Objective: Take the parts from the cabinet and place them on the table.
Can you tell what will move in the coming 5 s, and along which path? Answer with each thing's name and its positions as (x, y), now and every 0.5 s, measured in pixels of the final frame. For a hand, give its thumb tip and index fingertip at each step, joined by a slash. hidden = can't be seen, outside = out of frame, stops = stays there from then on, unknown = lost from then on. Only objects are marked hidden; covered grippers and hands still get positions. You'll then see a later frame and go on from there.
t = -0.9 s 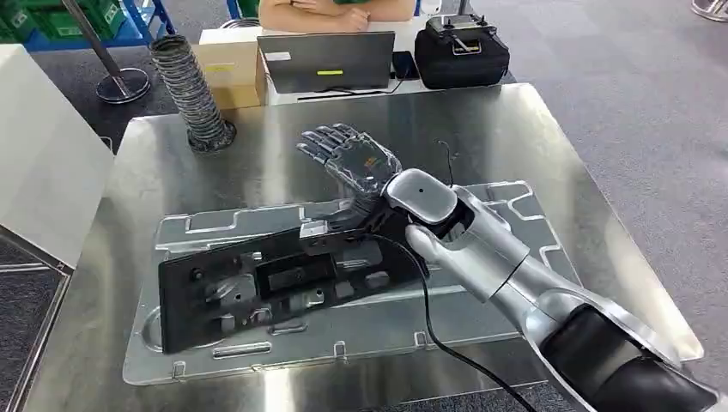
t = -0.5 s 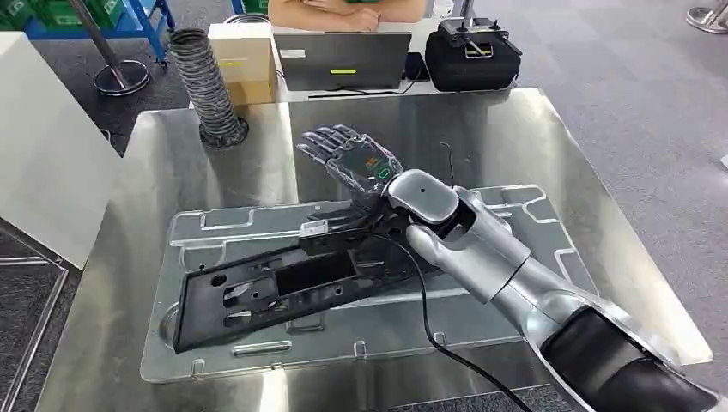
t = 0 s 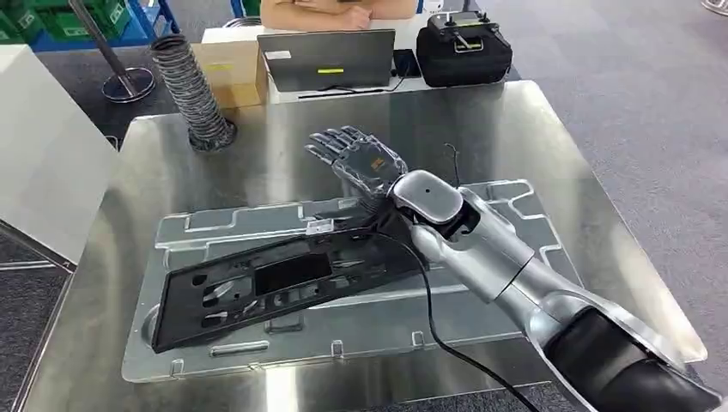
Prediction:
black plastic panel: (290, 277) (305, 261) (302, 226) (299, 192) (296, 158) (307, 127) (316, 98) (329, 74) (323, 54) (323, 52) (314, 35)
right robot hand: (317, 214)/(306, 148) (317, 216)/(307, 149) (317, 214)/(308, 148) (317, 212)/(309, 146) (316, 209)/(309, 145) (334, 198)/(331, 135) (431, 203)/(437, 151) outside outside outside outside

